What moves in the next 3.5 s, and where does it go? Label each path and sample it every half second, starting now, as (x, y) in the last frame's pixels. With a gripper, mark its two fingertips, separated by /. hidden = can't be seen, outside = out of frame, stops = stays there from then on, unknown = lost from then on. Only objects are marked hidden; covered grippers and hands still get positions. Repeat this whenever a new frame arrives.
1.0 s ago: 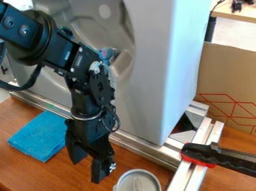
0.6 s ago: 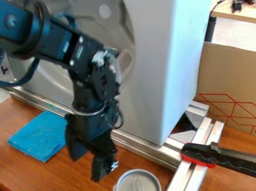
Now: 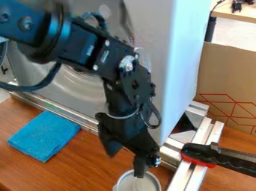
small silver pot with lid: (138, 187) (138, 187) (138, 187) (138, 187) (125, 189) hidden hidden hidden
black robot gripper: (111, 156)/(139, 177) (130, 161)/(158, 179) (135, 164)/(164, 181) (129, 161)/(157, 174) (119, 181)/(150, 185) (111, 189)/(140, 190) (100, 177)/(130, 189) (71, 161)/(98, 173)

